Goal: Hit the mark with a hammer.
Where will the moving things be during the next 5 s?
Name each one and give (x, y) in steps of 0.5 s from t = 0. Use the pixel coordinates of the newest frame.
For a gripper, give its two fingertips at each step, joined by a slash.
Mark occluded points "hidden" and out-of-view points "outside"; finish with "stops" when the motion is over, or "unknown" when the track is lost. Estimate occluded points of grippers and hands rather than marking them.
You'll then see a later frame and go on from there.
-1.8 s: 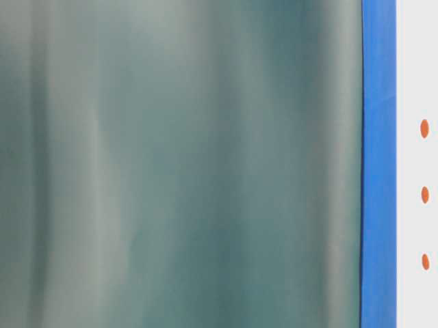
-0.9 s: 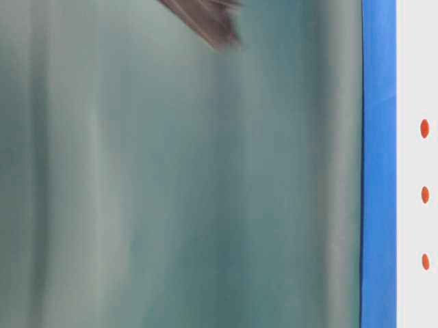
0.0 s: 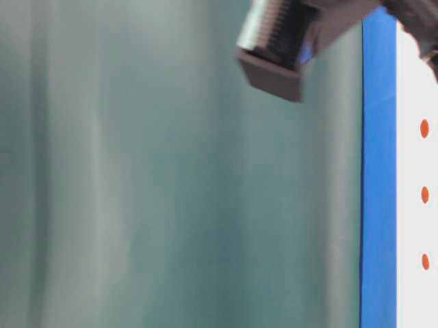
wooden mallet: hidden hidden hidden hidden (354, 210) (301, 197) (263, 192) (235, 194) (207, 195) (199, 199) (198, 200)
robot's right gripper: outside outside outside (432, 148)/(428, 153) (359, 174)/(358, 173) (290, 166)/(290, 165) (267, 170)/(260, 171) (218, 183)/(207, 184) (216, 185)/(205, 186) (209, 189)/(199, 190) (210, 189)/(199, 189)

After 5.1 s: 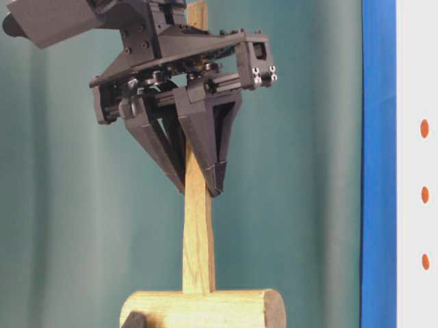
wooden mallet: (198, 200) (206, 198) (204, 201) (223, 208) (256, 213) (257, 212) (256, 212) (255, 212) (259, 193) (259, 138) (260, 119)
robot's left gripper: (160, 320)/outside (164, 294)/(119, 311) (163, 298)/(135, 307) (167, 303)/(144, 314) (181, 306)/(184, 320) (176, 309)/(179, 326) (175, 308)/(178, 326) (175, 308)/(179, 325) (171, 302)/outside outside outside
robot's right gripper: (209, 189)/(198, 190) (214, 188)/(203, 189) (214, 191)/(204, 192) (258, 181)/(202, 189) (254, 179)/(228, 183) (299, 196)/(273, 192) (288, 193)/(287, 193) (289, 192)/(287, 192) (294, 187)/(292, 187) (292, 109)/(291, 110) (295, 89)/(295, 90)

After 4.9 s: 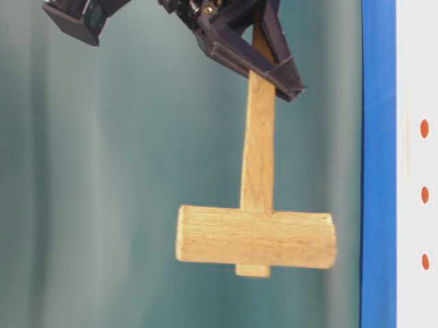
wooden mallet: (260, 118) (259, 125) (260, 155) (265, 141) (270, 119) (272, 100) (349, 99) (297, 89) (263, 51) (350, 37) (289, 39)
robot's right gripper: (293, 88)/(292, 89) (288, 101)/(288, 101) (287, 135)/(286, 134) (399, 133)/(397, 132) (349, 129)/(348, 129) (305, 64)/(304, 64) (395, 59)/(393, 59) (338, 59)/(337, 60) outside/(293, 1) outside outside

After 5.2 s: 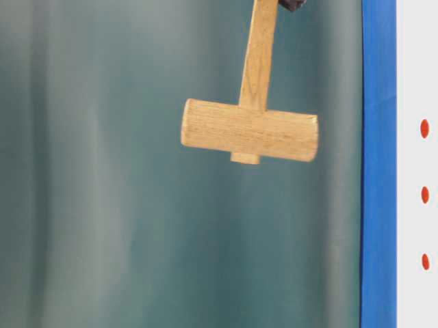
wooden mallet: (260, 40) (279, 88) (287, 183) (285, 188) (286, 189) (298, 192) (324, 200) (348, 208) (325, 209) (315, 212) (313, 207)
robot's left gripper: outside outside outside outside (217, 301)/(216, 324) (218, 293)/(218, 303) (226, 295)/(226, 306) (267, 310)/(248, 311) (273, 318)/(233, 307) (273, 324)/(229, 310) (270, 322)/(225, 309)
robot's right gripper: outside (314, 48)/(314, 48) (318, 164)/(317, 164) (315, 172)/(315, 171) (315, 172)/(314, 171) (317, 171)/(316, 170) (319, 171)/(316, 169) (321, 178)/(304, 172) (331, 179)/(305, 177) (352, 204)/(337, 203) (351, 203)/(345, 202)

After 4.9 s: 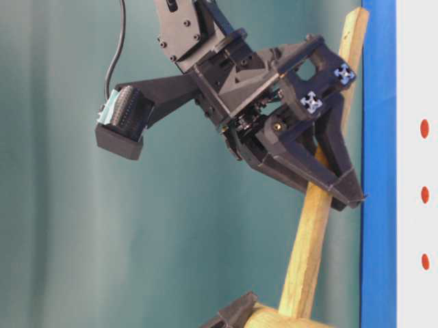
wooden mallet: (314, 213) (310, 190) (310, 143) (309, 123) (327, 136) (398, 166) hidden hidden hidden hidden hidden
robot's left gripper: (271, 323)/(226, 310) (279, 324)/(198, 301) outside outside outside outside outside outside outside outside outside
robot's right gripper: (350, 203)/(344, 202) (352, 201)/(346, 201) (336, 118)/(332, 120) (329, 93)/(325, 95) (347, 86)/(345, 89) outside outside outside outside outside outside/(421, 133)

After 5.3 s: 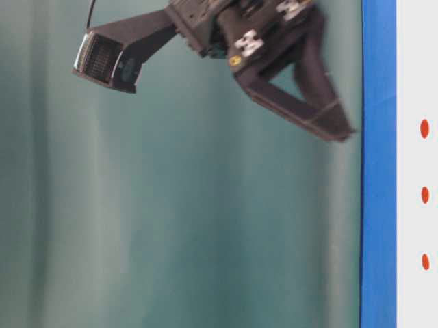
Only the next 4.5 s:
robot's right gripper: (335, 140)/(333, 131) (250, 55)/(263, 68) outside outside outside stops

